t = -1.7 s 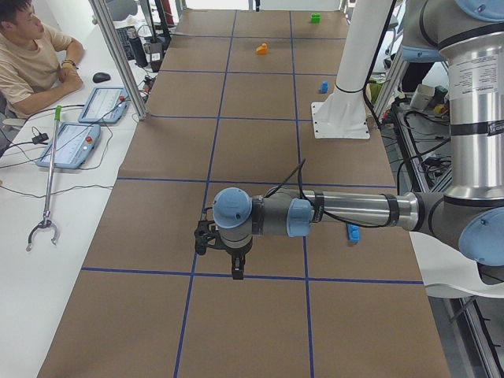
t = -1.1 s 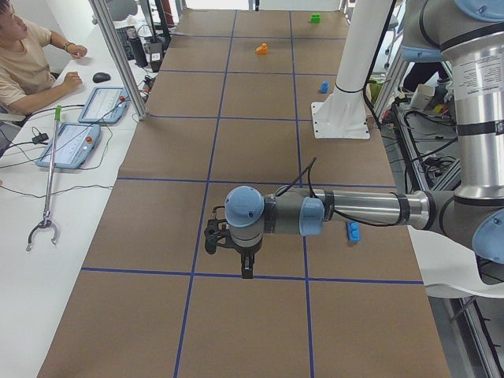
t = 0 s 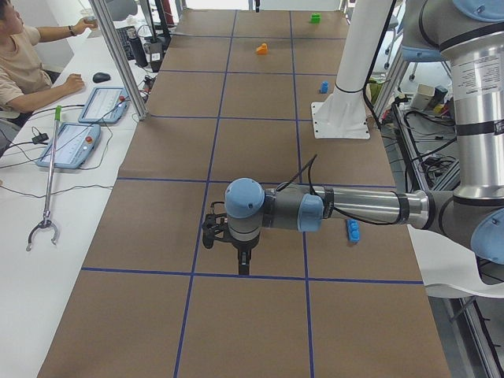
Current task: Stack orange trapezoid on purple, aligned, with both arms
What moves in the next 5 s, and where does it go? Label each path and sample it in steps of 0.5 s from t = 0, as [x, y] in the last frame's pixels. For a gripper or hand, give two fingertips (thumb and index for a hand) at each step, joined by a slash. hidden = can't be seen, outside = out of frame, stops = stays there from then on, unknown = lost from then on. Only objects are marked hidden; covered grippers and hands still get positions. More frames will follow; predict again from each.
purple trapezoid block: hidden hidden hidden [247, 223] [247, 223] [247, 223] [247, 189] [248, 154] [249, 118] [249, 113] [249, 114]
clear drinking cup: [89, 17] [73, 25] [57, 32] [47, 37] [43, 39] [43, 38] [43, 37] [44, 36] [44, 36] [57, 29] [72, 22]
human hand on the right: [90, 26]/[97, 22] [72, 33]/[82, 29] [54, 39]/[66, 36] [44, 43]/[57, 39] [42, 44]/[56, 37] [41, 43]/[55, 36] [41, 43]/[55, 34] [41, 42]/[55, 33] [42, 41]/[54, 32] [55, 35]/[66, 28] [71, 28]/[79, 22]
robot's left gripper: [244, 268]/[245, 240] [237, 241]/[242, 217] [248, 226]/[254, 205] [253, 228]/[259, 209] [254, 232]/[259, 216] [254, 224]/[256, 217] [240, 187]/[242, 180] [252, 140]/[253, 134] [257, 118]/[257, 113] stops

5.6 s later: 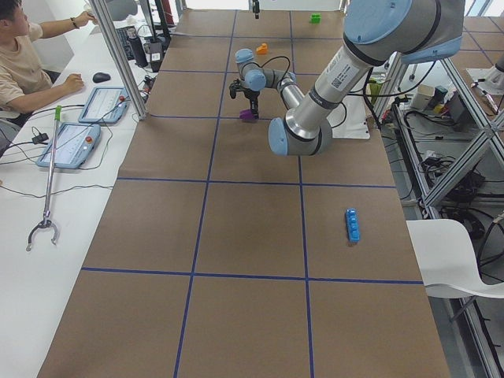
human hand on the right: [91, 19]/[96, 15] [96, 22]/[102, 18] [93, 30]/[99, 25] [82, 42]/[89, 38] [65, 63]/[72, 63] [71, 67]/[78, 69] stops
robot's left gripper: [257, 118]/[257, 113] [257, 118]/[257, 114] [258, 118]/[258, 114] [258, 118]/[258, 113] [255, 116]/[255, 105] [250, 108]/[250, 96] [250, 112]/[250, 99] stops
robot's right gripper: [258, 19]/[255, 13] [258, 19]/[255, 13] [258, 20]/[255, 14] [258, 20]/[255, 14] [258, 21]/[255, 15] [255, 30]/[253, 24] [257, 43]/[258, 37] [263, 49]/[264, 43] [265, 52]/[265, 46] [265, 53]/[264, 48] [263, 54]/[263, 49]

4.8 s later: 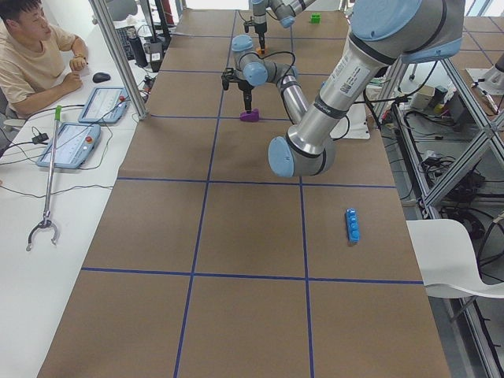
robot's left gripper: [249, 113]/[249, 100] [249, 115]/[249, 101] [249, 115]/[249, 101] [248, 125]/[249, 111] [245, 145]/[248, 130] [243, 153]/[246, 139] stops
robot's right gripper: [264, 54]/[263, 49] [263, 54]/[263, 50] [262, 53]/[262, 51] [248, 57]/[248, 55] [247, 82]/[247, 79] [249, 99]/[248, 95] [253, 105]/[253, 102] [253, 109]/[253, 105] [254, 111]/[254, 107] stops

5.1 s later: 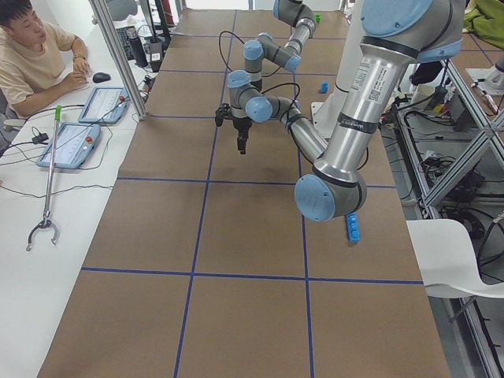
robot's left gripper: [243, 153]/[246, 139] [243, 153]/[246, 139] [243, 153]/[246, 138] [243, 152]/[246, 138] [243, 152]/[246, 138] [238, 155]/[242, 140] [227, 174]/[233, 157] [205, 221]/[215, 199] [199, 251]/[209, 225] [200, 254]/[208, 227] [214, 258]/[221, 231]
robot's right gripper: [255, 114]/[255, 110] [255, 114]/[255, 110] [255, 114]/[255, 110] [255, 115]/[255, 109] [253, 113]/[253, 102] [249, 94]/[249, 84] [248, 63]/[248, 54] [247, 27]/[245, 21] [250, 12]/[249, 7] stops

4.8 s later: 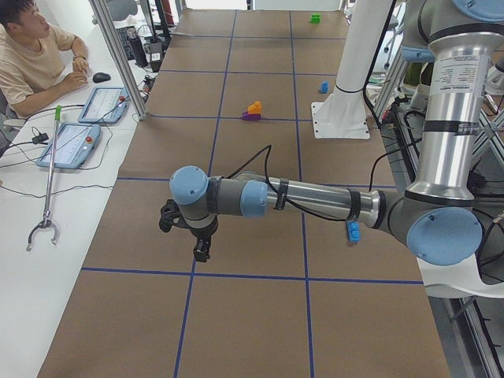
robot's left gripper: [207, 256]/[214, 229] [216, 258]/[223, 231] stops

